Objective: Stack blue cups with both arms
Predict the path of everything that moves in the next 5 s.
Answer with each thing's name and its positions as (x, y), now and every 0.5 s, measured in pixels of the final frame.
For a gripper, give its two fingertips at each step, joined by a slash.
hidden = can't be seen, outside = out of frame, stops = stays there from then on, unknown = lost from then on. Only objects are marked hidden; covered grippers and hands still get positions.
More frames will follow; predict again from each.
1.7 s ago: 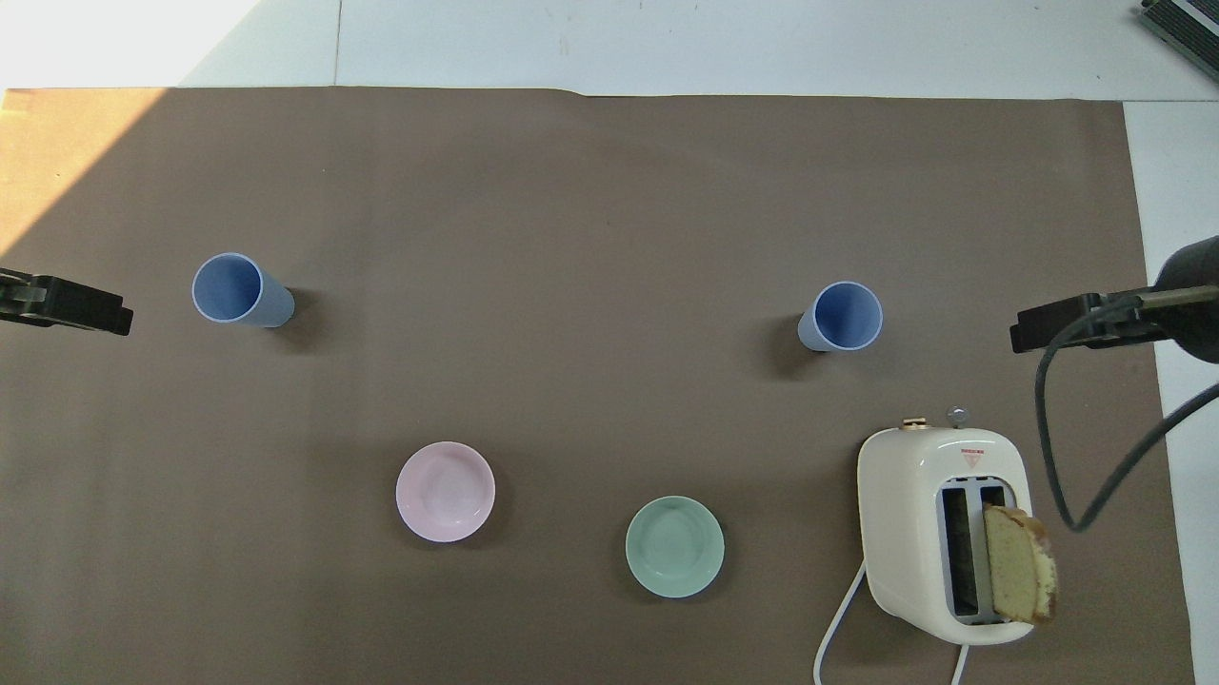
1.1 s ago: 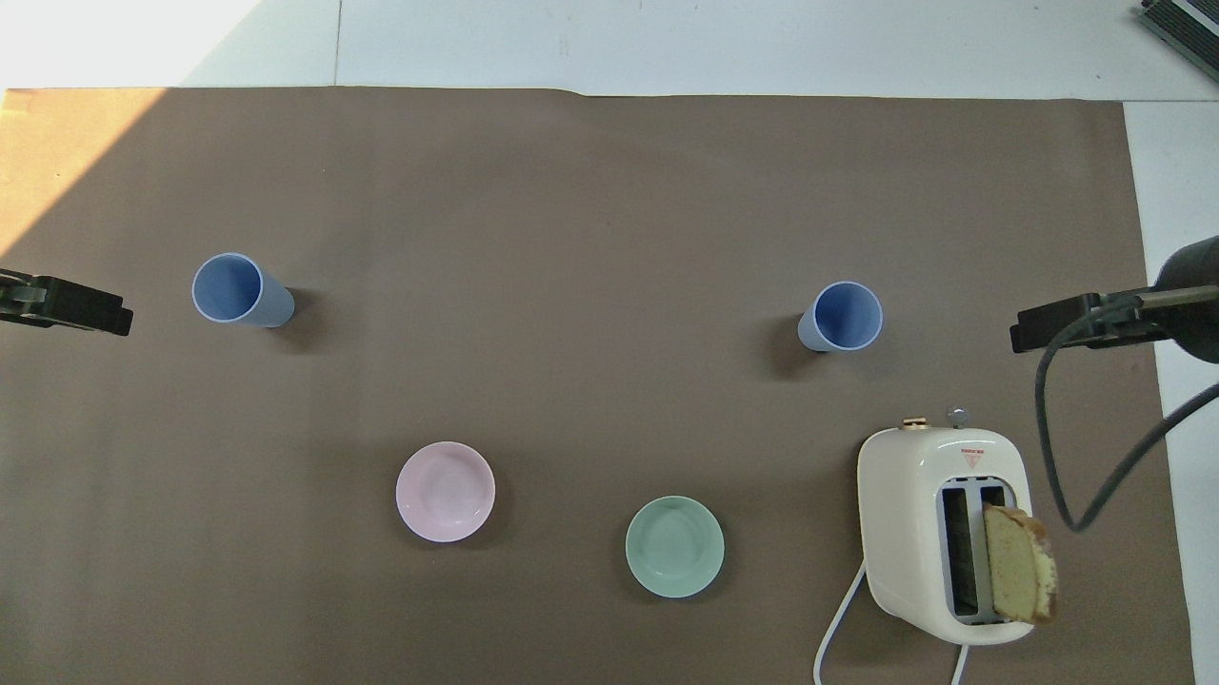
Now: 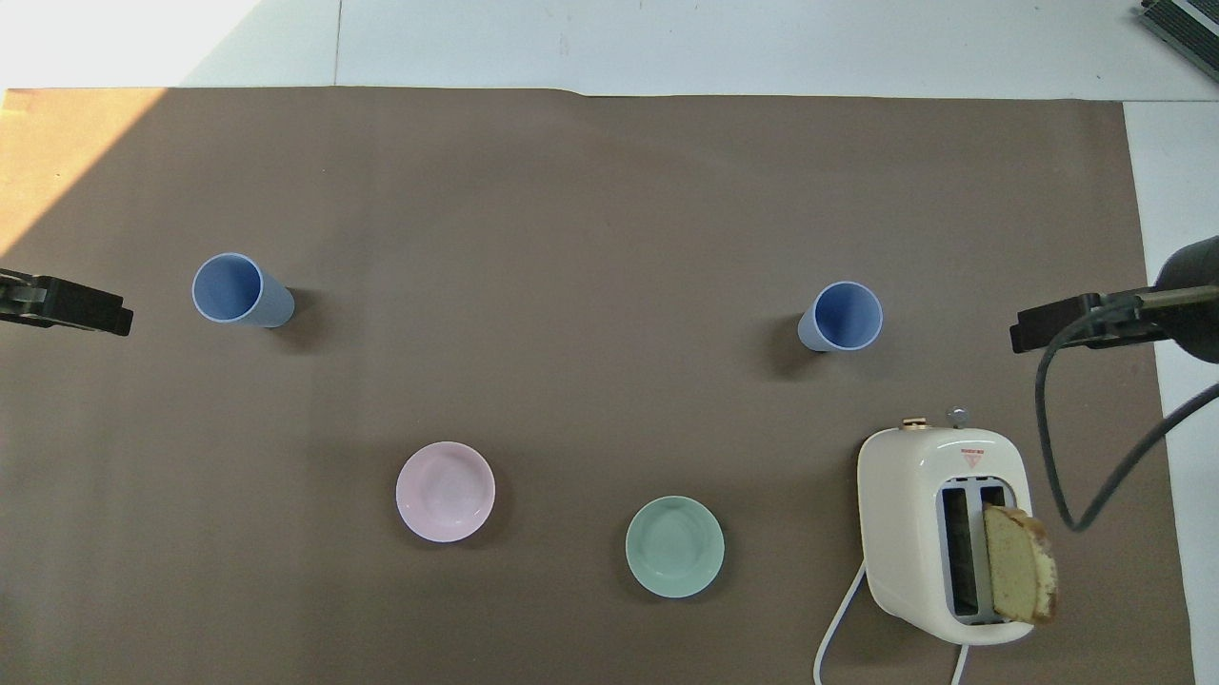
robot's left gripper: (118, 321)/(12, 309) (118, 321)/(12, 309) (118, 321)/(12, 309) (118, 321)/(12, 309) (118, 321)/(12, 309) (126, 313)/(21, 302) (182, 292)/(94, 285) (209, 277)/(146, 272) (213, 278)/(187, 277) (226, 286)/(199, 285) (219, 285)/(207, 284)

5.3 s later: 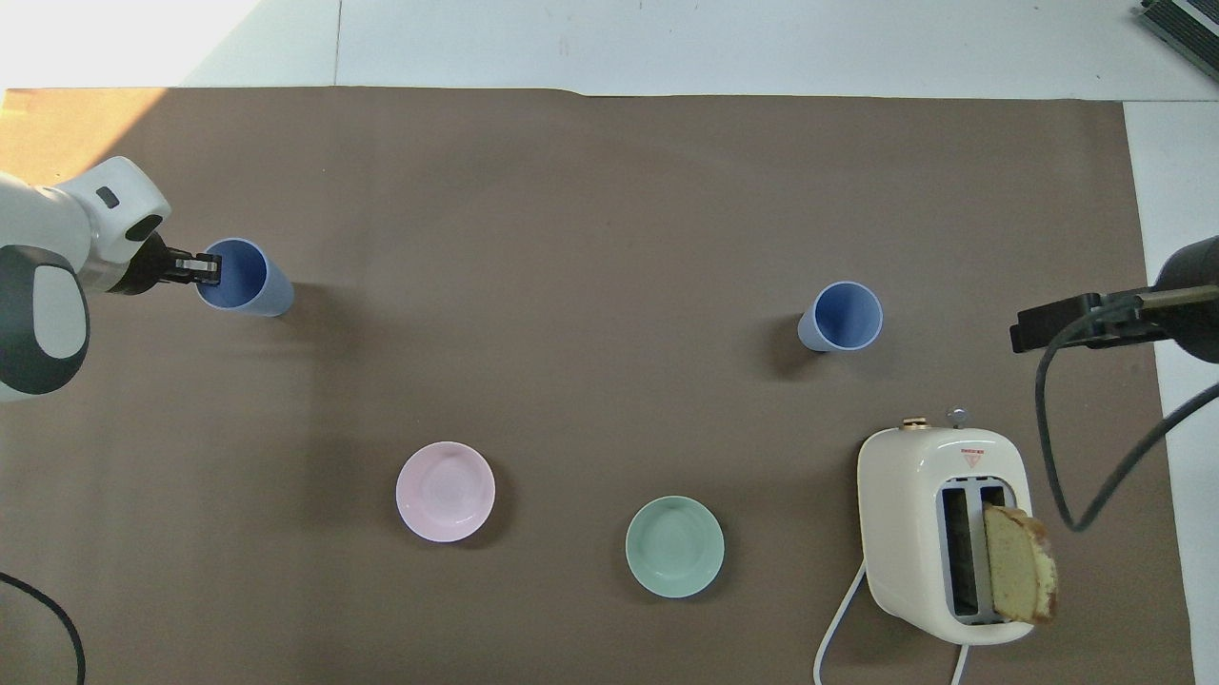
blue cup: (244, 278) (349, 274) (517, 318) (558, 350) stops
robot's left gripper: (210, 273)/(208, 273) (315, 270)/(312, 270) (494, 320)/(492, 320) (540, 341)/(518, 343) (535, 315)/(464, 325) (385, 285)/(303, 289) (213, 277)/(118, 269) (157, 303)/(52, 293) (135, 318)/(25, 307) stops
robot's right gripper: (1125, 334)/(1021, 339) (1125, 334)/(1021, 339) (1125, 334)/(1022, 338) (1131, 334)/(1027, 338) (1131, 334)/(1027, 338) (1108, 336)/(1010, 338) (1013, 341)/(933, 340) (953, 329)/(883, 330) (919, 325)/(853, 327) (885, 329)/(869, 329) (865, 319)/(861, 318)

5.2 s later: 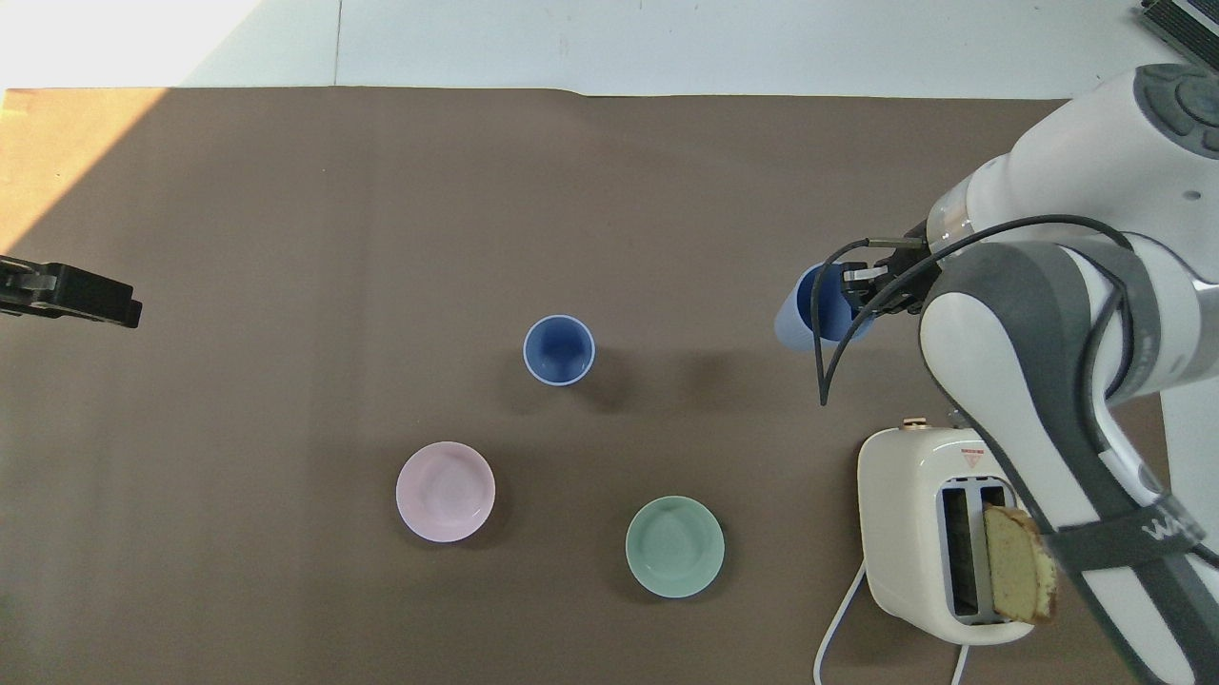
blue cup: (827, 306) (685, 346) (568, 346) (561, 335) (559, 338) (558, 346) (546, 352) (560, 348) stops
robot's right gripper: (861, 312)/(857, 312) (729, 347)/(724, 347) (616, 350)/(611, 349) (598, 333)/(594, 333) (601, 345)/(596, 344) (600, 348)/(595, 347) (622, 354)/(575, 344) (667, 340)/(587, 321) (823, 302)/(729, 295) (982, 265)/(872, 287) (1091, 271)/(976, 290)

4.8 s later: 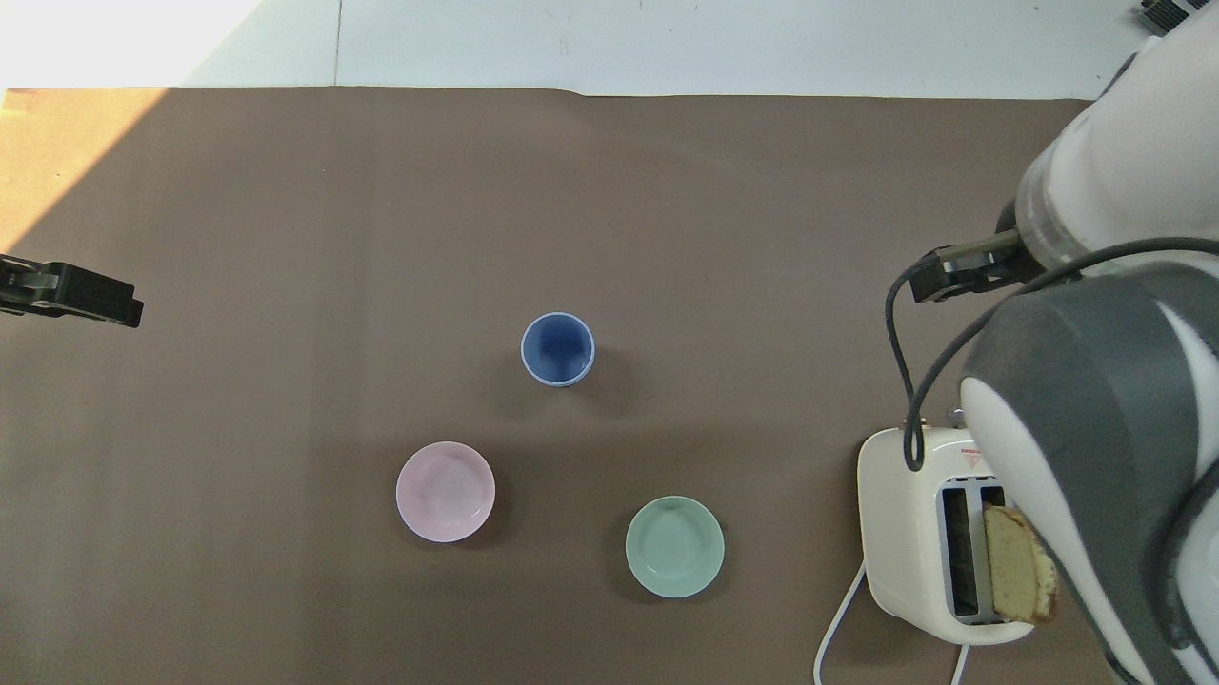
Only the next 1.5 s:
robot's right gripper: (1051, 264)/(937, 287) (1104, 282)/(996, 292) (1140, 290)/(1033, 291) (1125, 291)/(1020, 292)

